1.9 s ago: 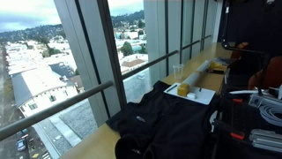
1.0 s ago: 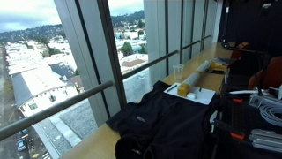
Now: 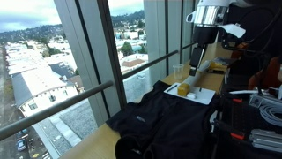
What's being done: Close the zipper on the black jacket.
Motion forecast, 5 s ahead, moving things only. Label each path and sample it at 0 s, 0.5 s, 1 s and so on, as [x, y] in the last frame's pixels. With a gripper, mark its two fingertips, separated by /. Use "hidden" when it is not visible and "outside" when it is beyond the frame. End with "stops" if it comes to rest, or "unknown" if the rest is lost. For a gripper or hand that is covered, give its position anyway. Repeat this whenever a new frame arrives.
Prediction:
gripper: [197, 67]/[193, 75] [180, 80]/[175, 88] [175, 86]/[170, 94] [178, 90]/[174, 98] [179, 95]/[174, 103] [178, 97]/[173, 105] [179, 96]/[174, 104] [179, 98]/[175, 104] [177, 102]/[176, 103] [177, 103]/[176, 103] [176, 105]/[176, 106]

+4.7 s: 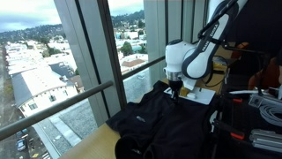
black jacket's zipper pull: [175, 104] [172, 107] [169, 111] [166, 115] [162, 121] [154, 126] [150, 133] [145, 141] hidden hidden hidden
gripper: [176, 103]/[176, 104] [176, 107]/[175, 108] [171, 110]/[171, 111] [167, 110]/[166, 111] [164, 116]/[163, 117] [156, 120]/[156, 121] [153, 126]/[152, 127] [148, 130]/[148, 131] [145, 139]/[145, 141] [140, 144]/[139, 146] [134, 149]/[134, 151]

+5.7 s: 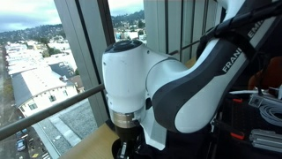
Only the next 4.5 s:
gripper: [132, 152]/[131, 154] [135, 151]/[134, 153] [148, 150]/[147, 152] [148, 144]/[147, 146] [150, 138]/[148, 146] [154, 120]/[149, 137] [161, 93]/[155, 106] [165, 73]/[158, 83] [174, 63]/[166, 72] [181, 60]/[174, 68]

